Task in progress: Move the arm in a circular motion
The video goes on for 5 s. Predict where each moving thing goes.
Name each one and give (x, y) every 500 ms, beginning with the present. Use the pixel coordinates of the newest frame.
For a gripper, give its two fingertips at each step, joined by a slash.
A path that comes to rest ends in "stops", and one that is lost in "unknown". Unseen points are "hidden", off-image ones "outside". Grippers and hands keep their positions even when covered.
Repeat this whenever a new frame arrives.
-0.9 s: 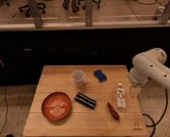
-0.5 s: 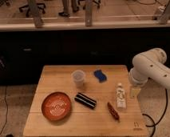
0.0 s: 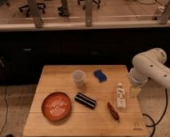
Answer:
robot's right gripper: (131, 98)/(126, 79) (131, 98)/(126, 79) (131, 98)/(126, 79) (129, 97)/(125, 78) (124, 94)/(119, 76) (119, 93)/(115, 75) (117, 93)/(112, 76) (115, 94)/(110, 76) (113, 93)/(107, 76) (111, 93)/(105, 76) (110, 94)/(104, 77)

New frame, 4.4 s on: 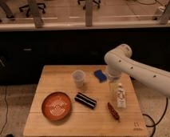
robot's right gripper: (111, 93)/(105, 76) (110, 93)/(104, 77) (110, 94)/(103, 77) (111, 94)/(104, 77) (112, 94)/(104, 78) (112, 94)/(104, 78) (112, 94)/(104, 78) (112, 93)/(103, 78) (112, 93)/(103, 78) (111, 93)/(102, 78) (110, 93)/(100, 78)

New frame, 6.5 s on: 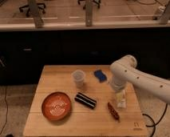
robot's right gripper: (117, 103)/(107, 86) (115, 105)/(104, 87) (110, 100)/(98, 81) (106, 90)/(95, 72) (107, 83)/(98, 67) (115, 88)/(107, 73) (122, 98)/(115, 83) (126, 107)/(117, 89) (119, 109)/(108, 90) (111, 101)/(100, 82) (108, 87)/(99, 70)

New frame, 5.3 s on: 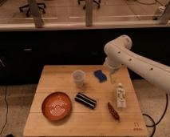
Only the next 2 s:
robot's right gripper: (112, 84)/(104, 69) (122, 92)/(115, 76) (130, 104)/(123, 87) (126, 106)/(115, 88) (119, 102)/(105, 83)

